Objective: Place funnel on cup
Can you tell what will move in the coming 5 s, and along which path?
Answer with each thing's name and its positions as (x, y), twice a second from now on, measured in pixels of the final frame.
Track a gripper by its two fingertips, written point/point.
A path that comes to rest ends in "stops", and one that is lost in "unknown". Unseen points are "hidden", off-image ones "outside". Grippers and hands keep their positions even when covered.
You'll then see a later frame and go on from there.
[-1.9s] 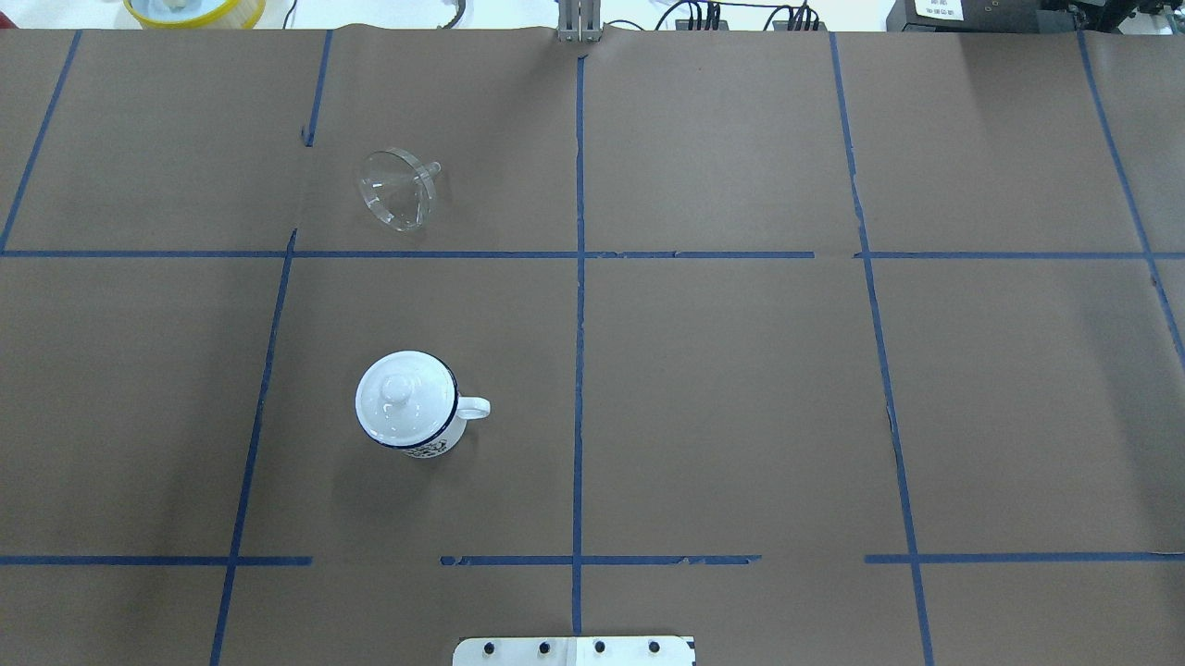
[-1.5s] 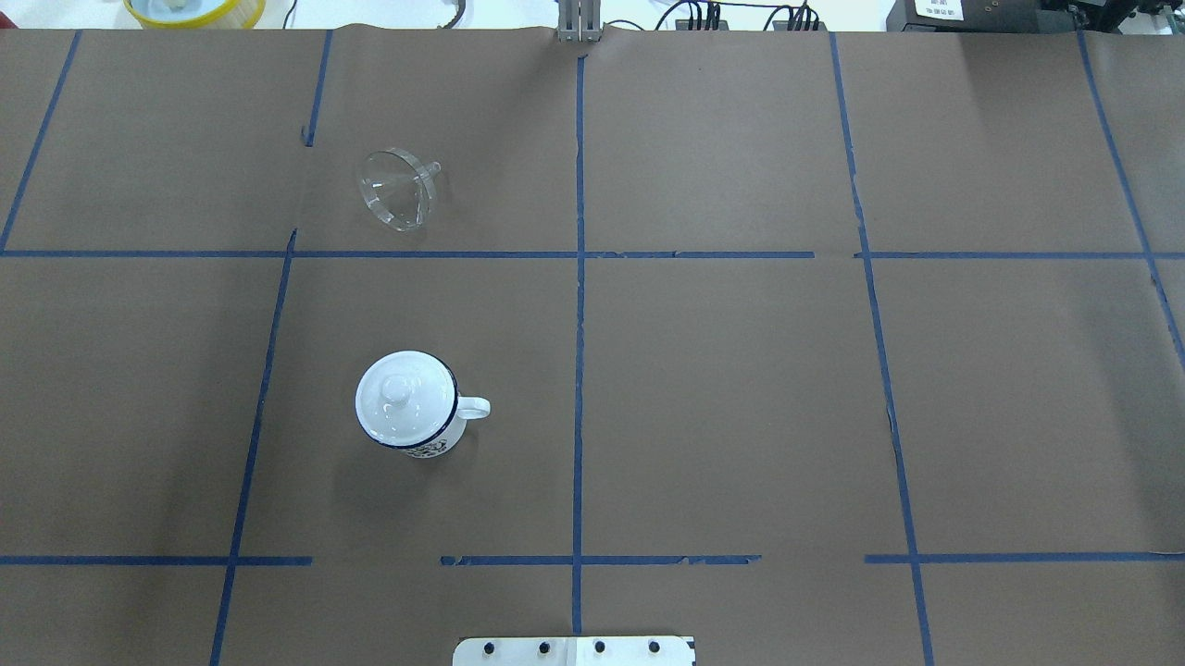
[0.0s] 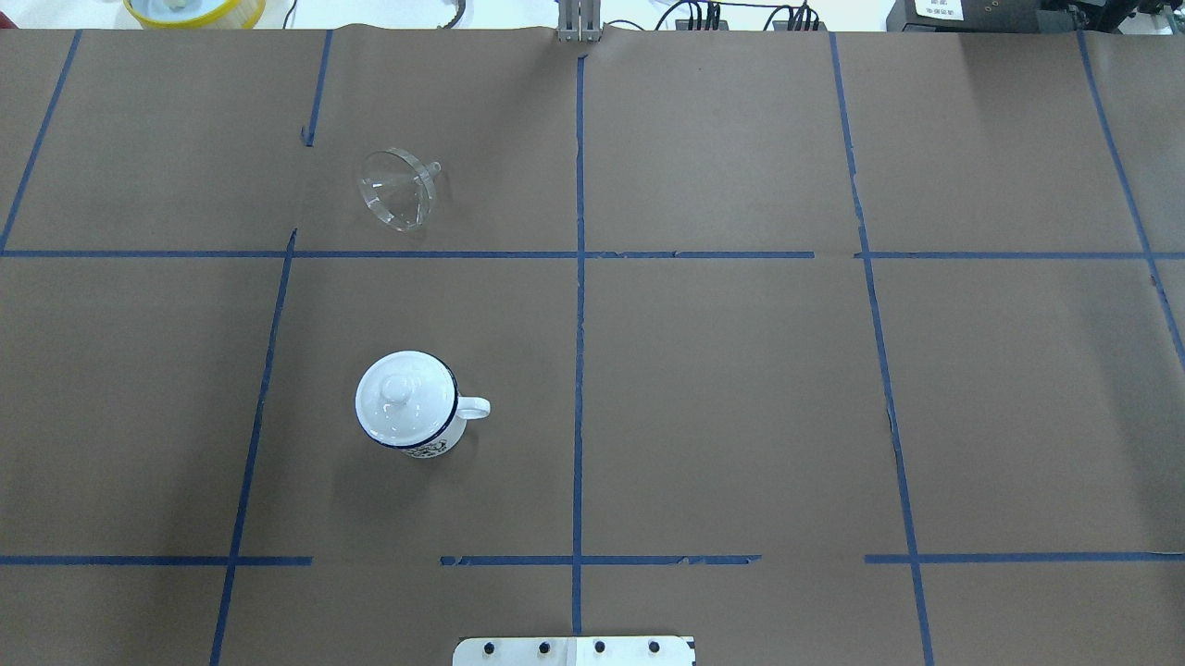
white round lid: (404, 398) (404, 398) (404, 398) (404, 398) (404, 398) (404, 398) (404, 398) (380, 375) (348, 360) (301, 423) (284, 482)
robot's left gripper: outside outside (118, 236)/(197, 202) (294, 315)/(373, 277) (342, 373)/(415, 335) (361, 399)/(427, 365) (369, 401)/(428, 370) (385, 390)/(413, 375) (324, 349)/(356, 330) (268, 421)/(301, 404) (261, 487)/(288, 470)

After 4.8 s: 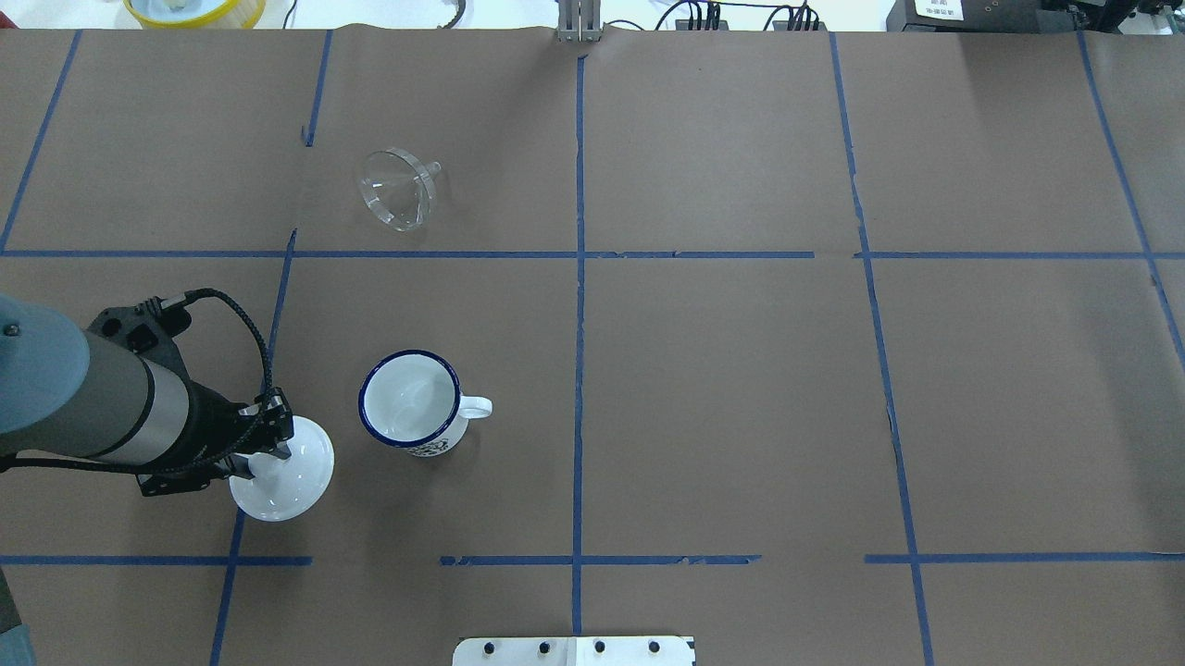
white round lid: (281, 468) (287, 500) stops
robot's left gripper: (254, 467)/(285, 450) (263, 502)/(289, 486) (265, 509)/(291, 493) (245, 499)/(298, 465) (213, 378)/(279, 326) (300, 260)/(341, 198) (344, 192)/(357, 126) (356, 183)/(366, 117) (372, 174)/(379, 111) (382, 172)/(389, 115) (394, 161)/(399, 120)

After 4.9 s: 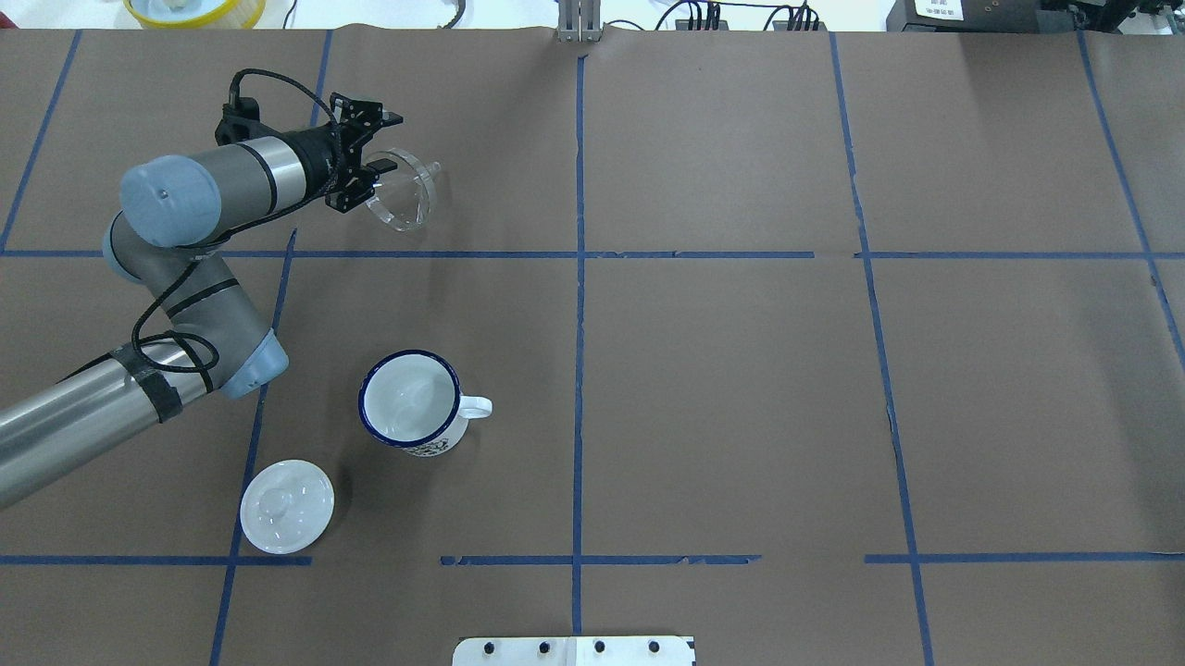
clear glass funnel: (400, 189) (398, 181) (409, 147) (405, 169) (402, 213) (398, 276) (394, 339) (398, 381) (403, 393) stops
robot's left gripper: (393, 163)/(398, 118) (399, 148)/(401, 134) (409, 112)/(409, 109) (428, 111)/(428, 108) (412, 163)/(414, 160) (404, 254)/(406, 252) (424, 315)/(426, 312) (424, 339)/(426, 337) (433, 351)/(435, 349) (435, 362)/(438, 360) (436, 368)/(438, 366)

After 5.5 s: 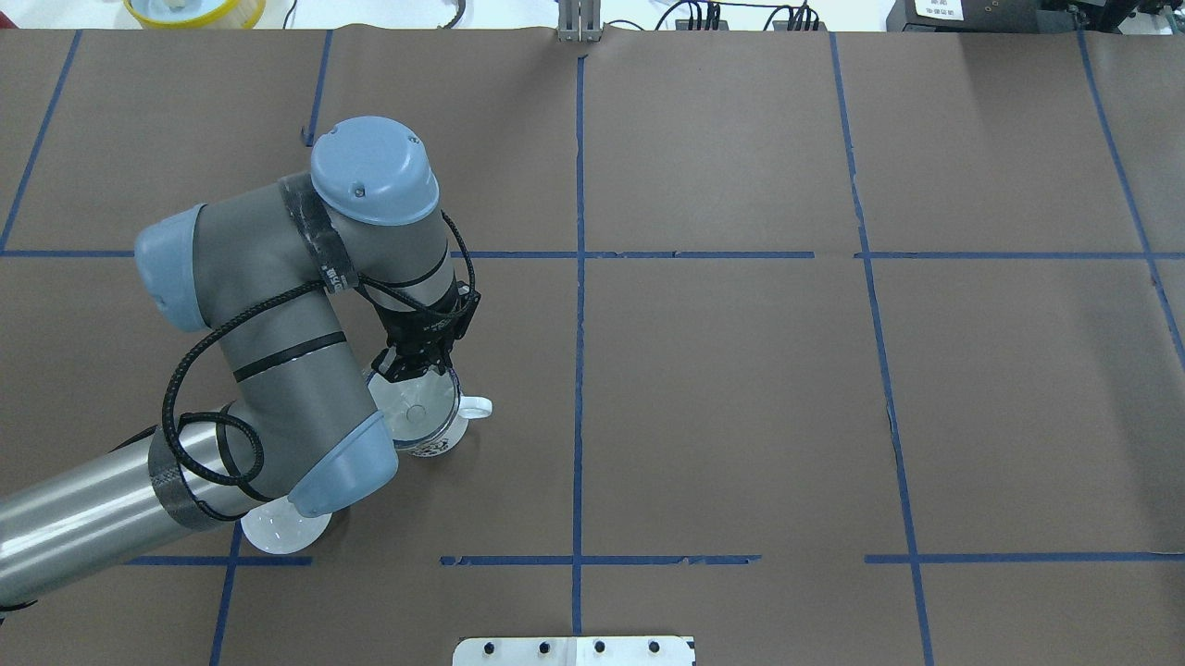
robot's left gripper: (440, 368)/(442, 366) (440, 368)/(443, 366) (421, 382)/(462, 346) (347, 310)/(419, 271) (122, 178)/(213, 164) outside outside outside outside outside outside

